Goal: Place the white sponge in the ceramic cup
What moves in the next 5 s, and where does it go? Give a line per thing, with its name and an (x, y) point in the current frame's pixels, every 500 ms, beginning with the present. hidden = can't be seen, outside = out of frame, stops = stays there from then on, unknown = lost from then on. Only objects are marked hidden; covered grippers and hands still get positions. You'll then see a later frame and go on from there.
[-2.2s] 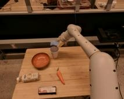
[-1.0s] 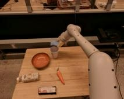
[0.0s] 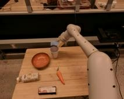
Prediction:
pale blue-white sponge: (55, 44) (55, 45) (55, 45) (55, 45) (55, 45) (55, 45) (55, 45) (55, 45) (55, 44) (55, 42) (55, 44)

